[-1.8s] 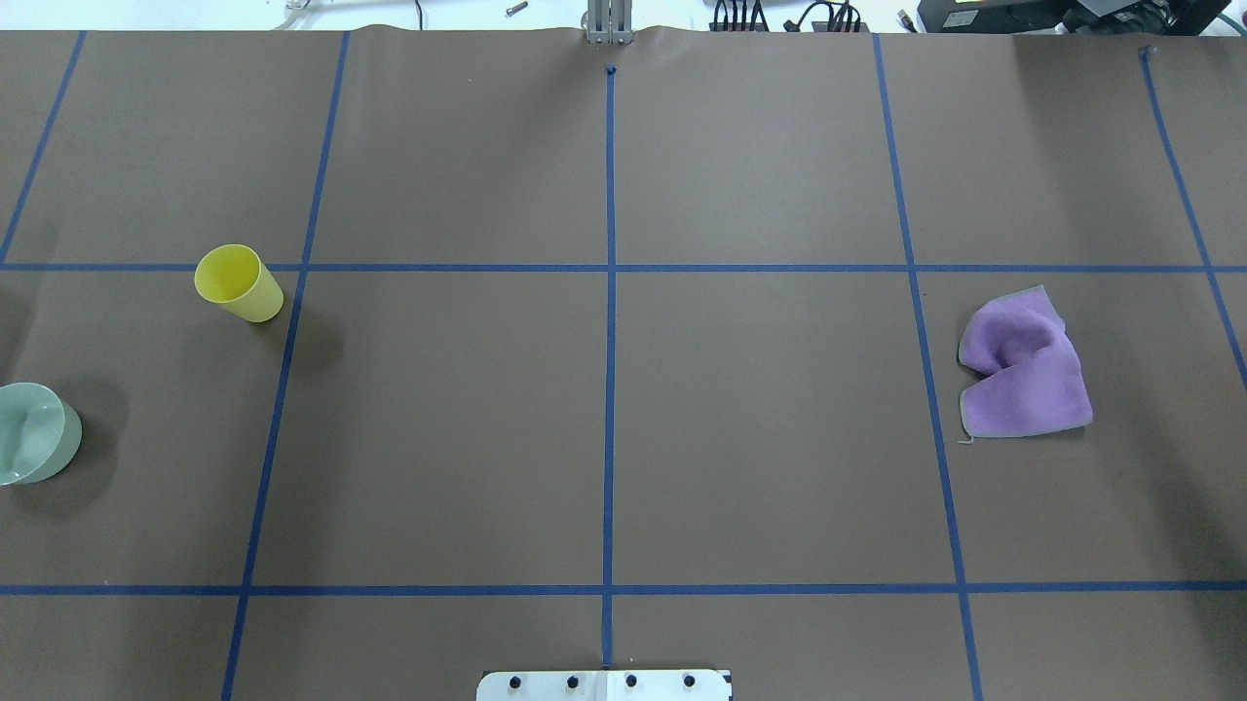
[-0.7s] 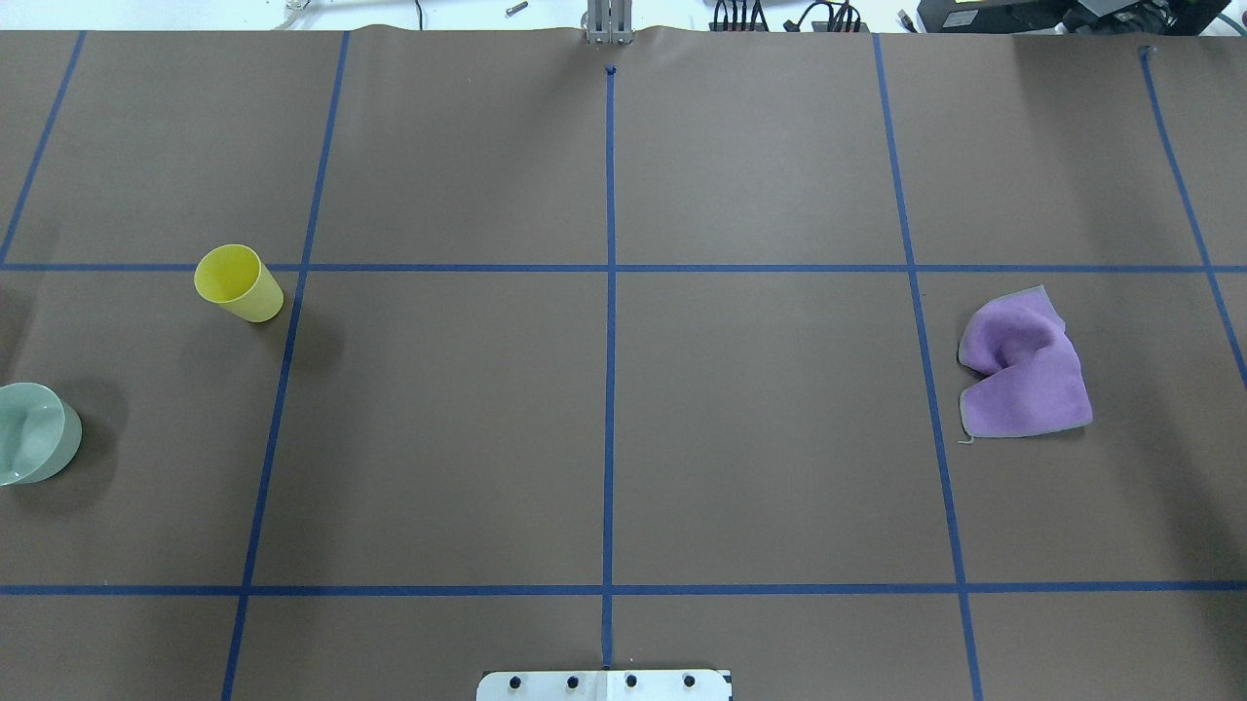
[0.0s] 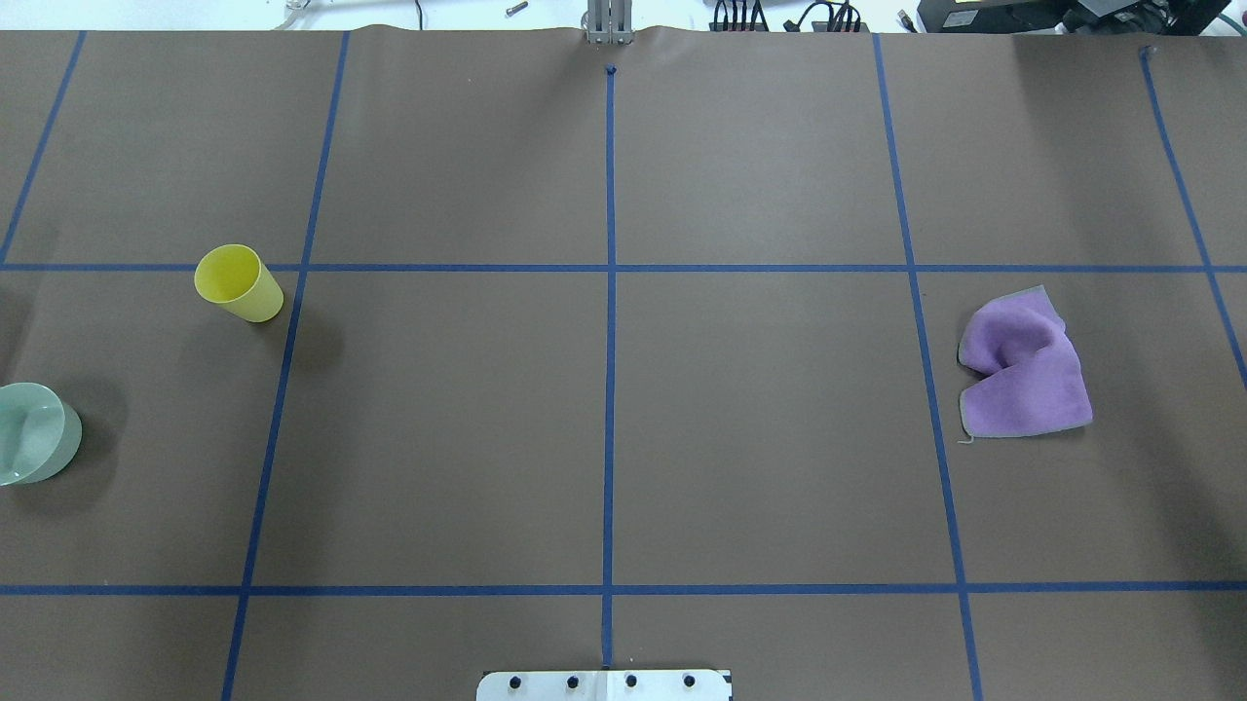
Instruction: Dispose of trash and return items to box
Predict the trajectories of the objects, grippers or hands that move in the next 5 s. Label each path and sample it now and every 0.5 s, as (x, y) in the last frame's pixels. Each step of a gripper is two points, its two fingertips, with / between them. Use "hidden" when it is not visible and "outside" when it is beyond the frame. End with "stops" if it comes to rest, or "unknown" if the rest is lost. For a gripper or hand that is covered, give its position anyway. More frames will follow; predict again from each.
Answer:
pale green bowl: (31, 432) (31, 432) (31, 432) (31, 432) (31, 432) (32, 432) (45, 436) (11, 387) hidden hidden hidden
left gripper: outside outside outside (66, 409)/(0, 421) (98, 428)/(20, 437) (100, 434)/(39, 443) (90, 428)/(81, 431) (19, 365)/(12, 370) outside outside outside
right gripper: outside outside outside outside outside outside outside outside (1153, 296)/(1229, 290) (1098, 305)/(1174, 299) (1035, 317)/(1110, 311)

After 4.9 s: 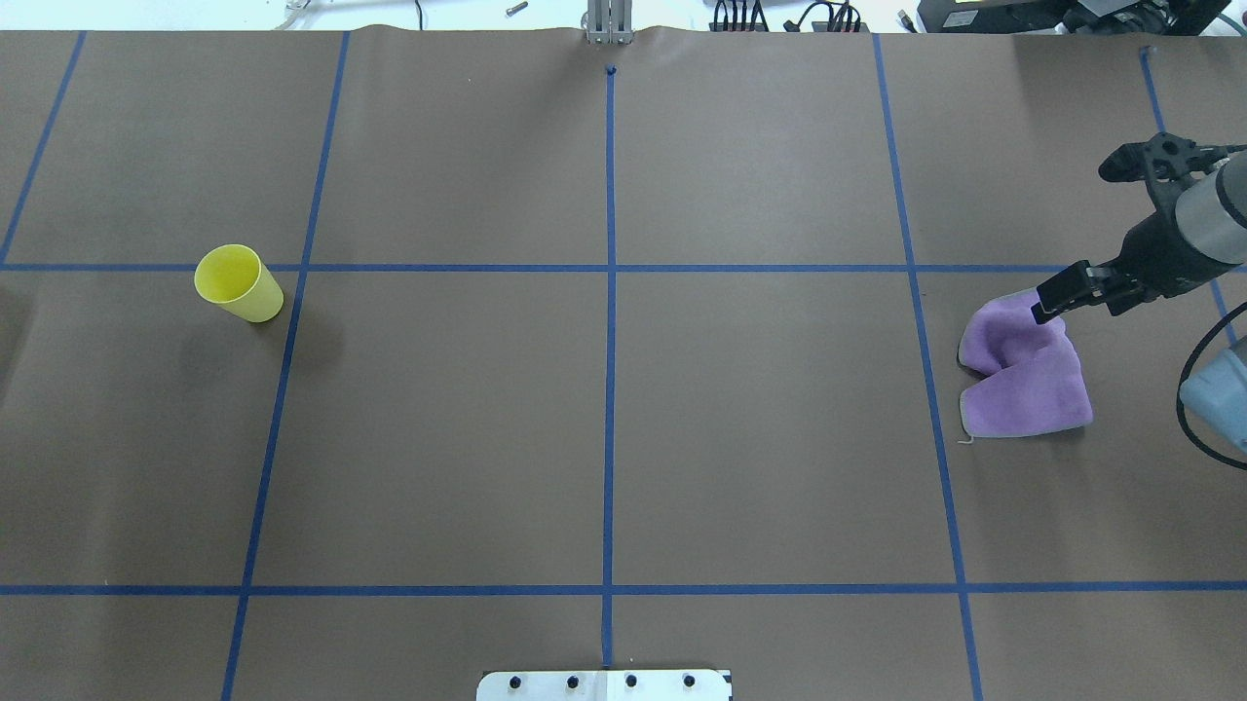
purple cloth: (1025, 368) (1025, 368) (1025, 368) (1025, 368) (1021, 368) (1198, 310) hidden hidden hidden hidden hidden
right gripper: (1037, 315)/(1113, 310) (1027, 328)/(1096, 323) (1017, 341)/(1079, 335) (1007, 354)/(1062, 348) (1027, 344)/(1037, 344) outside outside outside outside outside outside

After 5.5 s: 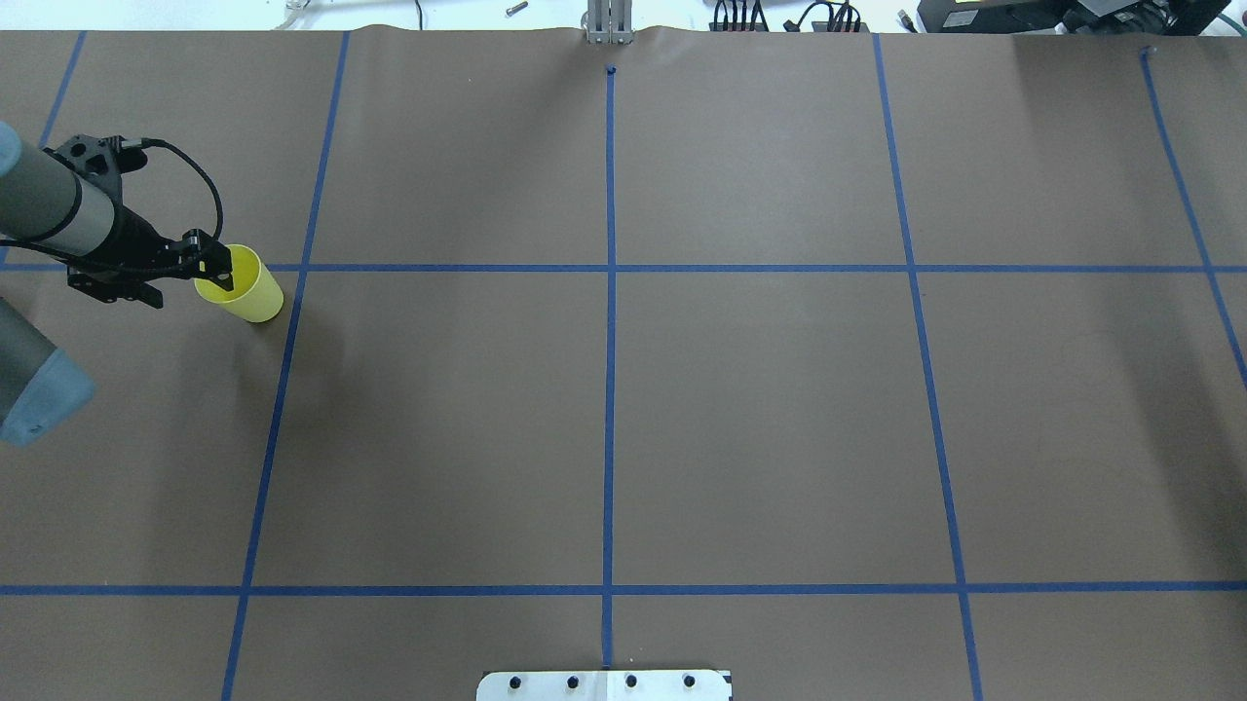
left gripper: (230, 284)/(162, 304) (221, 299)/(203, 306) (198, 278)/(187, 284) outside outside outside outside outside outside outside outside

